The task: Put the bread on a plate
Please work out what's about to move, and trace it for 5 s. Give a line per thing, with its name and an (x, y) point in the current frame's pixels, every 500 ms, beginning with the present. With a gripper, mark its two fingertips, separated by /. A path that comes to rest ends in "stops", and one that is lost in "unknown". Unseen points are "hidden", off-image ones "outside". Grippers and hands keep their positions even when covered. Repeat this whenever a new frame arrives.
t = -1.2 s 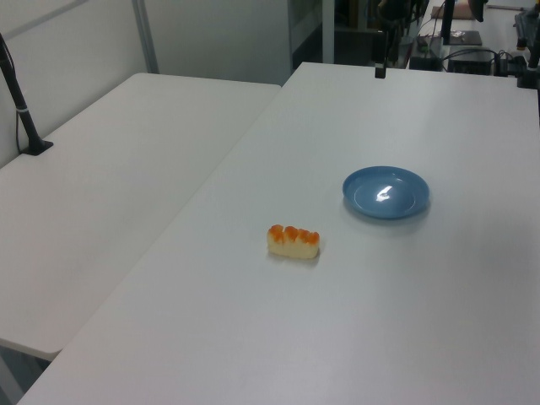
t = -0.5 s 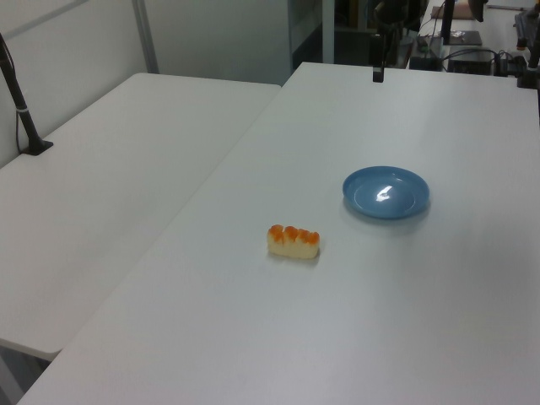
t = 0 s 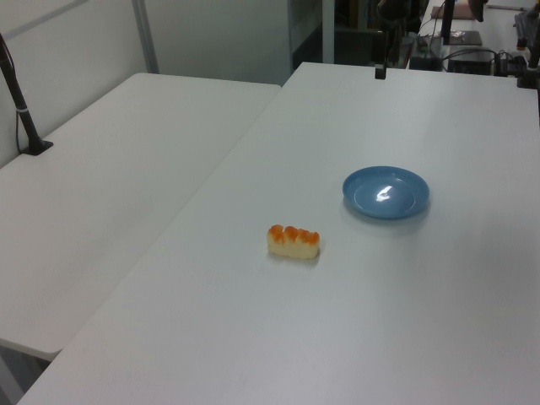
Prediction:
bread roll: (294, 242) (294, 242) (294, 242) (294, 242) (294, 242) (294, 242) (294, 242) (293, 242) (294, 233) (311, 201) (356, 166)
robot gripper: (381, 78)/(393, 62) (377, 83)/(390, 66) (357, 112)/(371, 95) (330, 169)/(343, 149) (315, 205)/(329, 182) (304, 222)/(319, 198) (296, 238)/(311, 213) (290, 252)/(304, 227) (290, 246)/(300, 226) (311, 210)/(314, 197) (359, 175)/(356, 162)

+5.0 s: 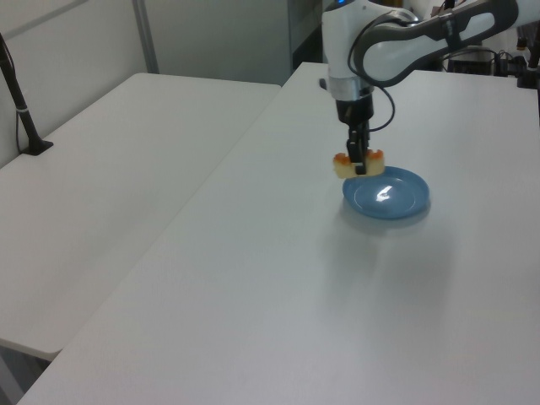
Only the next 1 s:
bread roll: (359, 165) (377, 184) (384, 192)
robot gripper: (361, 173)/(359, 160) (378, 183)/(378, 167) (377, 175)/(382, 155)

